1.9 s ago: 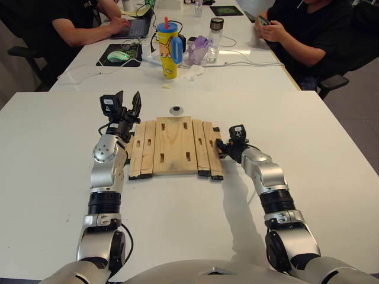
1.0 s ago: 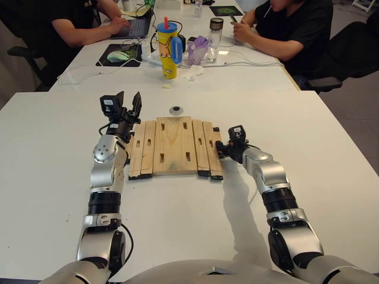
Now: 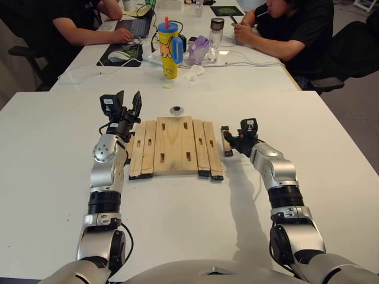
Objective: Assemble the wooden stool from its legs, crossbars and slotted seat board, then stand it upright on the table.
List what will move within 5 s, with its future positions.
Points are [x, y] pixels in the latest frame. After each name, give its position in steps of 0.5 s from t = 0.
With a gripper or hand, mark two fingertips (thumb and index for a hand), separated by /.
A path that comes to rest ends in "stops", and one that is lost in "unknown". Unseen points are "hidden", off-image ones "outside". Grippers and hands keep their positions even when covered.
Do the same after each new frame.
short wooden crossbar: [227, 141] [227, 140] [225, 134] [204, 117] [183, 106] [158, 108] [134, 109] [133, 128] [134, 130] [136, 130] [137, 133]
left gripper: [123, 91]/[139, 91] [125, 91]/[141, 91] [139, 93]/[153, 92] [166, 85]/[176, 86] [171, 82]/[179, 82] [143, 85]/[151, 86] [115, 88]/[123, 90] [116, 113]/[123, 114] [119, 115]/[125, 116] [123, 114]/[129, 116] [126, 118]/[132, 118]
right gripper: [224, 133]/[233, 136] [219, 144]/[232, 142] [223, 142]/[231, 138] [202, 124]/[211, 118] [192, 114]/[202, 108] [200, 118]/[212, 111] [208, 122]/[222, 114] [210, 121]/[224, 115] [207, 120]/[221, 114] [204, 121]/[218, 116] [201, 126]/[215, 120]

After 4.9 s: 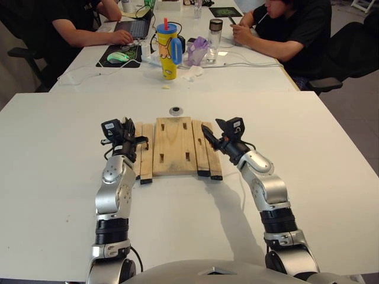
left gripper: [125, 118]/[131, 118] [132, 117]/[138, 118] [138, 116]/[143, 117] [135, 116]/[141, 116] [133, 117]/[139, 118] [131, 120]/[137, 120] [123, 123]/[129, 124] [133, 123]/[139, 123] [129, 131]/[142, 132] [119, 123]/[137, 123] [110, 71]/[130, 70]
right gripper: [201, 125]/[216, 119] [198, 129]/[213, 122] [197, 131]/[212, 124] [198, 130]/[213, 123] [198, 130]/[213, 123] [199, 131]/[214, 125] [200, 134]/[216, 128] [200, 134]/[216, 127] [198, 133]/[214, 127] [196, 134]/[211, 127] [195, 136]/[210, 128]
person's right-side hand on the right: [237, 25]/[231, 25] [237, 26]/[231, 26] [237, 26]/[231, 26] [238, 25]/[232, 25] [261, 11]/[255, 12] [259, 12]/[253, 14] [242, 20]/[238, 21] stops

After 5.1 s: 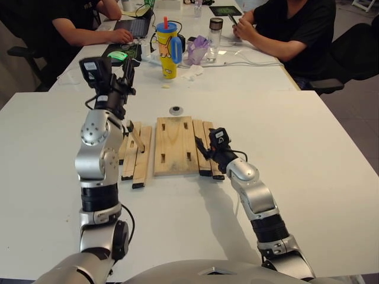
short wooden crossbar: [136, 136] [138, 136] [139, 136] [138, 136] [136, 136] [132, 124] [152, 72] [170, 83] [177, 88] [179, 94] [201, 101]
slotted wooden leg: [143, 156] [143, 156] [143, 156] [143, 156] [143, 156] [140, 142] [176, 94] [198, 108] [207, 114] [211, 115] [228, 118]
left gripper: [110, 57]/[130, 56] [109, 65]/[128, 63] [111, 81]/[129, 79] [123, 121]/[139, 120] [126, 131]/[142, 131] [128, 115]/[134, 117] [146, 67]/[155, 65] [164, 76]/[173, 75] [172, 80]/[180, 79] [162, 75]/[176, 75] [148, 110]/[157, 111]
right gripper: [195, 136]/[210, 128] [193, 134]/[208, 126] [192, 133]/[206, 125] [193, 133]/[207, 125] [191, 134]/[205, 126] [193, 130]/[209, 122] [208, 110]/[220, 108] [229, 86]/[222, 92] [233, 80]/[221, 86] [228, 82]/[221, 86] [240, 92]/[241, 96]
person's right-side hand on the right: [242, 19]/[238, 21] [245, 17]/[241, 19] [248, 15]/[243, 17] outside outside outside outside outside [264, 4]/[259, 7] outside outside

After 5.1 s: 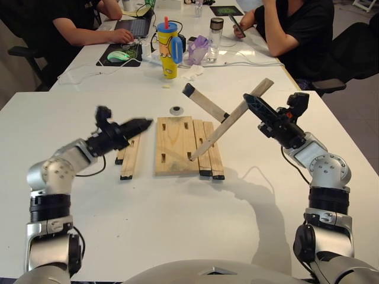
short wooden crossbar: [206, 103] [194, 105] [180, 119] [174, 126] [173, 131] [172, 136] [174, 138] [177, 137] [174, 137] [172, 137] [175, 135]
slotted wooden leg: [232, 119] [223, 115] [209, 124] [204, 126] [203, 129] [201, 132] [204, 132] stops
left gripper: [145, 119]/[153, 121] [180, 152]/[186, 170] [177, 156]/[179, 175] [175, 158]/[176, 177] [176, 158]/[177, 177] [177, 158]/[178, 177] [180, 158]/[181, 176] [182, 156]/[185, 174] [180, 156]/[183, 174] [179, 156]/[182, 174] [180, 154]/[185, 172]
right gripper: [243, 95]/[246, 98] [229, 94]/[232, 93] [210, 111]/[211, 101] [203, 119]/[203, 107] [202, 124]/[200, 111] [200, 129]/[198, 116] [200, 132]/[198, 116] [211, 136]/[215, 121] [230, 131]/[241, 124] [219, 96]/[233, 95] [201, 88]/[214, 87]

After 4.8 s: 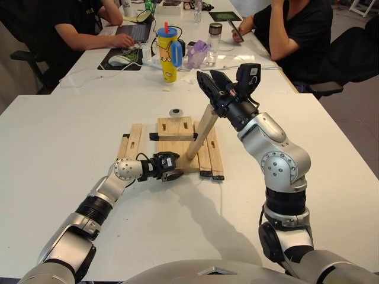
short wooden crossbar: [174, 137] [177, 133] [181, 130] [181, 130] [181, 130] [181, 130] [184, 129] stops
slotted wooden leg: [203, 131] [206, 128] [210, 125] [210, 125] [210, 125] [210, 125] [212, 122] stops
slotted wooden leg: [214, 150] [217, 150] [220, 150] [221, 149] [222, 149] [224, 149] [234, 122] [254, 61] [239, 75] [214, 109] [189, 143]
slotted wooden seat board: [178, 145] [180, 142] [182, 140] stops
slotted wooden leg: [203, 149] [206, 148] [208, 148] stops
left gripper: [179, 156]/[183, 173] [182, 153]/[187, 170] [185, 150]/[191, 166] [185, 150]/[192, 166] [185, 150]/[192, 166] [186, 150]/[193, 166] [185, 149]/[192, 166] [177, 147]/[185, 163] [173, 138]/[181, 151] [170, 128]/[178, 137] [168, 117]/[175, 122]
right gripper: [197, 72]/[211, 70] [207, 114]/[219, 112] [216, 156]/[227, 153] [217, 155]/[229, 152] [219, 155]/[232, 150] [220, 158]/[233, 154] [230, 135]/[243, 134] [248, 69]/[258, 72] [240, 87]/[249, 85] [226, 130]/[233, 121] [212, 172]/[217, 156]
person's left-side hand on the right: [237, 28]/[233, 31] [239, 29]/[234, 32] [240, 29]/[236, 32] [241, 29]/[236, 32] [241, 30]/[236, 32] [241, 30]/[237, 33] [241, 25]/[236, 28] [240, 24]/[236, 27] [240, 23]/[236, 26] stops

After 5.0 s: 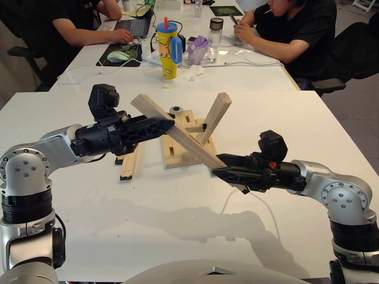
short wooden crossbar: [184, 128] [184, 128] [184, 128] [184, 128] [186, 128] [185, 129] [186, 129] [191, 129] [194, 128] [195, 128] [199, 128]
slotted wooden leg: [213, 122] [213, 122] [213, 122] [213, 122] [214, 122] [213, 122] [214, 122] [218, 123] [221, 122] [222, 122] [226, 121]
slotted wooden leg: [189, 143] [144, 141] [147, 131] [150, 126] [152, 125] [152, 125] [153, 127] [163, 130] [168, 130] [169, 130] [172, 127]
slotted wooden seat board: [183, 138] [183, 138] [183, 138] [183, 138] [184, 138] [183, 139] [183, 140] [188, 141] [191, 140] [192, 140] [194, 139]
slotted wooden leg: [211, 147] [211, 147] [211, 147] [211, 147] [212, 147] [211, 147] [211, 147] [216, 148] [219, 147] stops
dark smartphone: [236, 23] [236, 23] [236, 23] [236, 23] [238, 25] [237, 25] [237, 25] [239, 32] [239, 32] [240, 34] [237, 31]
left gripper: [168, 117]/[175, 122] [130, 125]/[136, 129] [139, 116]/[144, 124] [146, 112]/[150, 124] [150, 111]/[153, 124] [149, 111]/[151, 124] [151, 115]/[154, 127] [163, 118]/[167, 129] [168, 117]/[172, 128] [169, 117]/[173, 128] [172, 114]/[176, 126]
right gripper: [212, 172]/[217, 156] [197, 171]/[204, 157] [183, 171]/[194, 156] [179, 167]/[191, 153] [181, 165]/[192, 152] [180, 166]/[191, 152] [180, 166]/[191, 152] [181, 169]/[192, 155] [190, 101]/[200, 94] [176, 118]/[187, 115] [195, 145]/[203, 146]
person's left-side hand on the left: [129, 35]/[133, 38] [129, 35]/[133, 38] [129, 35]/[134, 38] [129, 35]/[134, 39] [131, 36]/[136, 40] [130, 37]/[135, 40] [131, 37]/[135, 40] [136, 42]/[140, 46] [136, 42]/[140, 46] [137, 43]/[142, 47] [133, 41]/[138, 45]
person's left-side hand on the right: [239, 21]/[235, 25] [239, 21]/[235, 25] [240, 21]/[236, 25] [240, 21]/[236, 26] [241, 23]/[237, 27] [240, 23]/[236, 27] [240, 23]/[236, 27] [243, 30]/[239, 34] [243, 30]/[239, 34] [243, 32]/[239, 35] [241, 29]/[237, 33]
person's right-side hand on the right: [240, 22]/[235, 25] [240, 22]/[236, 26] [241, 22]/[236, 26] [241, 23]/[236, 26] [242, 24]/[237, 28] [241, 24]/[236, 28] [241, 24]/[237, 28] [244, 31]/[239, 36] [243, 31]/[239, 35] [244, 33]/[239, 37] [242, 30]/[237, 34]

